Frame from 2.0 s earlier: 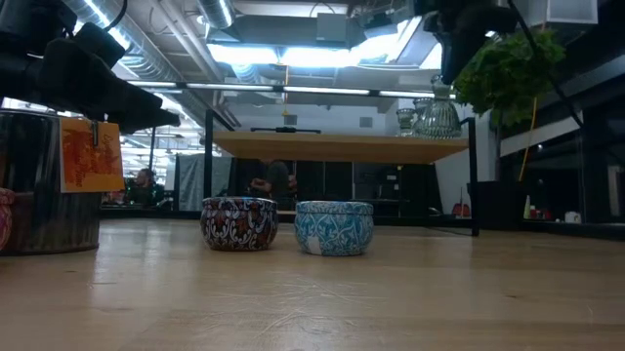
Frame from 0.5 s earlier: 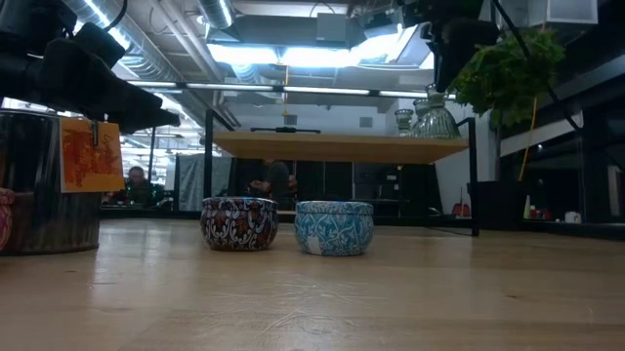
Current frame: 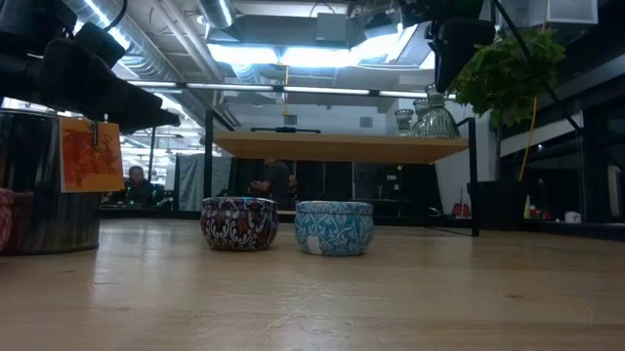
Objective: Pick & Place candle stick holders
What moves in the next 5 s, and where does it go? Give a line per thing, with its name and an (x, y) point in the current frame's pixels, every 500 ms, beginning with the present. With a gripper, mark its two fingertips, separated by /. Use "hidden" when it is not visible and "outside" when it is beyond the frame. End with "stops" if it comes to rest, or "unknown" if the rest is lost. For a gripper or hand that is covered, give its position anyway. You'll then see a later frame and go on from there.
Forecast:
robot's right gripper: (440, 91)/(437, 89) (422, 54)/(422, 54) (432, 12)/(430, 24) outside/(401, 6) (362, 20)/(357, 42) (280, 29)/(280, 53) (277, 47)/(278, 70) (290, 62)/(293, 107) (292, 146)/(305, 172) (293, 199)/(308, 206) (320, 225)/(327, 222)

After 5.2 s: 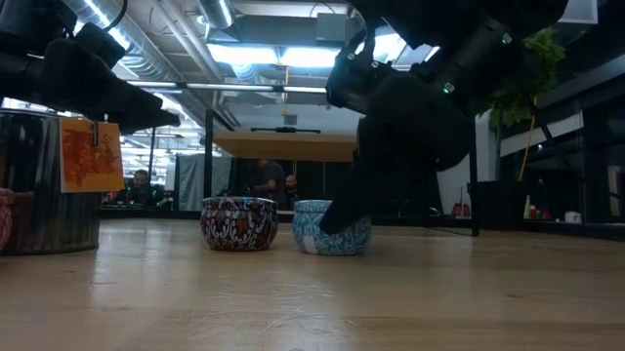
light blue patterned candle tin: (332, 227) (322, 192) (323, 146) (324, 111) (330, 107) (337, 119) stops
robot's right gripper: (320, 224)/(326, 222) (310, 185)/(318, 196) (301, 73)/(316, 105) (300, 74)/(325, 95) (316, 98)/(343, 109) (321, 111)/(350, 120) (319, 108)/(353, 119) (307, 72)/(340, 83) (306, 36)/(327, 49) (311, 23)/(312, 29) (306, 32)/(307, 38)

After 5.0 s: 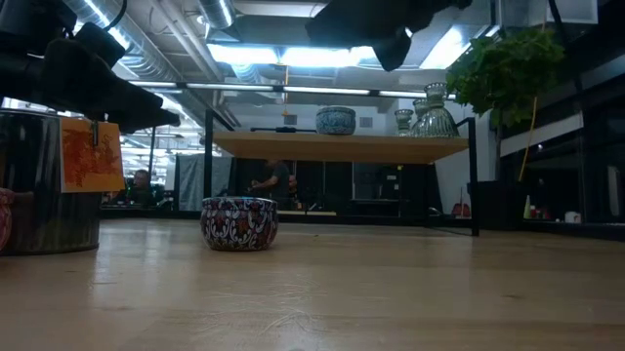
robot's right gripper: (305, 35)/(307, 40) (307, 64)/(308, 68) (316, 39)/(315, 45) (297, 33)/(295, 58) (267, 64)/(276, 102) (240, 51)/(256, 101) (237, 88)/(258, 137) (247, 121)/(271, 147) (250, 144)/(275, 162) (246, 143)/(274, 164) (213, 203)/(247, 203)

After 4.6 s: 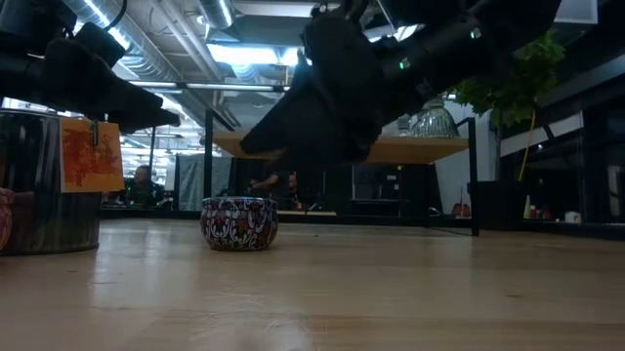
dark red patterned candle tin: (239, 223) (237, 223) (235, 223) (216, 168) (186, 75) (273, 8) (326, 66) (336, 78) (337, 95) (339, 111) (342, 112)
robot's right gripper: (242, 148)/(271, 168) (207, 220)/(241, 215) (210, 216)/(238, 220) (196, 187)/(228, 202) (158, 42)/(202, 89) outside/(291, 21) (302, 62)/(341, 77) (314, 74)/(351, 84) (313, 99)/(349, 105) (319, 108)/(353, 112) (323, 111)/(360, 114)

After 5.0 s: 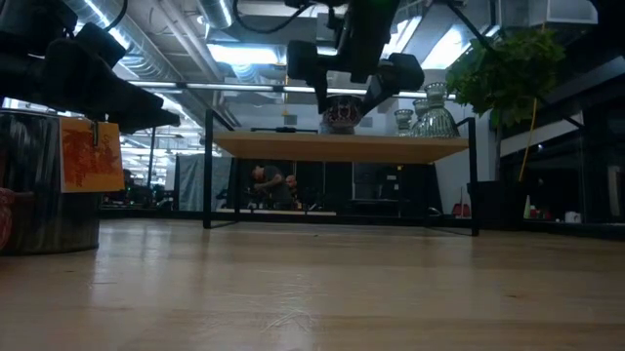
robot's right gripper: (323, 110)/(360, 113) (326, 123)/(362, 126) (324, 124)/(362, 128) (322, 118)/(368, 122) (310, 87)/(361, 96) outside/(358, 48) (204, 24)/(306, 98) outside/(113, 100) outside/(117, 174) outside/(102, 177) (67, 88)/(181, 139)

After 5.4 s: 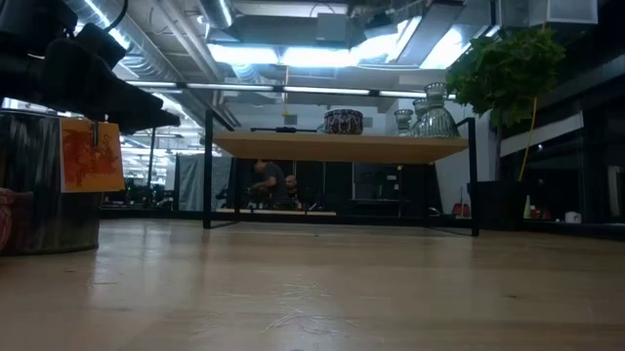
robot's left gripper: (178, 120)/(163, 106) (179, 120)/(163, 106) (179, 121)/(163, 107) (179, 121)/(163, 107) (179, 121)/(167, 112) (179, 121)/(167, 112) (179, 122)/(167, 108) (172, 129)/(161, 86) (170, 131)/(163, 83) (175, 131)/(172, 92) (174, 109)/(149, 69)
robot's right gripper: outside outside/(383, 2) (472, 26)/(412, 62) (494, 61)/(444, 79) (465, 83)/(440, 100) (496, 59)/(454, 77) (526, 62)/(473, 83) (548, 70)/(491, 89) (543, 81)/(490, 96) stops

